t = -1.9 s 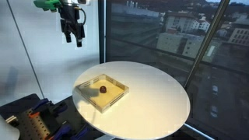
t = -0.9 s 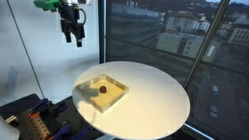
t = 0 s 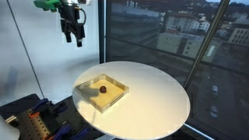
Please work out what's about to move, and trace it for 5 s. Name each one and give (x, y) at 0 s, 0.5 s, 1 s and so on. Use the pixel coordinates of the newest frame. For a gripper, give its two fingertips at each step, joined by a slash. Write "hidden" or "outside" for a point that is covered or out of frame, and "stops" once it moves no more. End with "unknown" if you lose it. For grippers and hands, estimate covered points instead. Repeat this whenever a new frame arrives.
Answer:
gripper: (79, 47)/(70, 43) (83, 46)/(73, 42) (86, 46)/(76, 42) (92, 46)/(82, 42) (97, 48)/(87, 44) (101, 48)/(90, 45) (103, 51)/(92, 48) (104, 55)/(93, 52) (104, 58)/(94, 56) (105, 61)/(95, 59) (105, 61)/(95, 59)

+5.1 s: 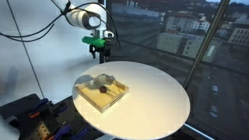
gripper: (105, 61)/(95, 59) (105, 62)/(95, 59) (107, 64)/(97, 62) (108, 68)/(98, 65) (108, 72)/(98, 69) (109, 74)/(99, 72) (109, 77)/(100, 74) (109, 78)/(100, 74) (108, 80)/(100, 76) (107, 84)/(99, 79) (107, 85)/(99, 81)

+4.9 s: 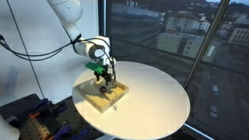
dark red plum: (103, 89) (103, 89) (103, 89) (103, 89) (103, 89) (103, 89) (103, 89) (103, 89) (103, 89) (102, 88) (103, 84)
gripper: (107, 85)/(98, 81) (107, 85)/(99, 81) (107, 85)/(99, 81) (108, 86)/(99, 82) (107, 88)/(99, 83) (107, 89)/(99, 85) (107, 91)/(99, 86) (106, 91)/(100, 88) (106, 91)/(101, 88) (105, 90)/(100, 87) (106, 86)/(101, 84)

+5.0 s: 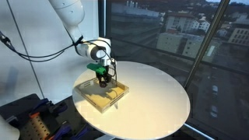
dark red plum: (103, 84) (104, 81) (105, 78) (105, 76) (106, 77) (109, 80) (113, 83) (116, 86) (118, 87) (120, 88) (121, 89)
gripper: (106, 86)/(101, 84) (106, 83)/(101, 80) (107, 80)/(102, 78) (108, 78)/(103, 76) (109, 79)/(104, 76) (112, 82)/(107, 79) (115, 85)/(110, 82) (119, 90)/(114, 86) (122, 92)/(117, 88) stops

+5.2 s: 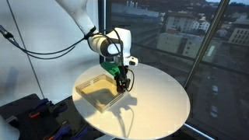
dark red plum: (121, 89) (121, 89) (121, 89) (126, 89) (130, 92) (134, 95) (134, 97) (134, 99) (134, 101) (133, 102) (133, 104)
gripper: (123, 92)/(118, 88) (123, 92)/(118, 88) (124, 92)/(119, 88) (128, 92)/(123, 87) (133, 95)/(128, 90) (136, 98)/(131, 93) (137, 100)/(132, 95) (136, 103)/(132, 97) (136, 105)/(131, 99) (135, 106)/(131, 100) (135, 107)/(131, 102)

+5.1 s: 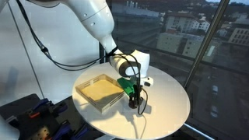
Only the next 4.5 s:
gripper: (135, 108)/(131, 102) (136, 110)/(131, 104) (136, 110)/(132, 104) (136, 110)/(132, 104) (138, 111)/(131, 102) (139, 111)/(132, 102) (142, 109)/(135, 100) (142, 105)/(135, 96) (141, 101)/(133, 93) (139, 97)/(131, 89)

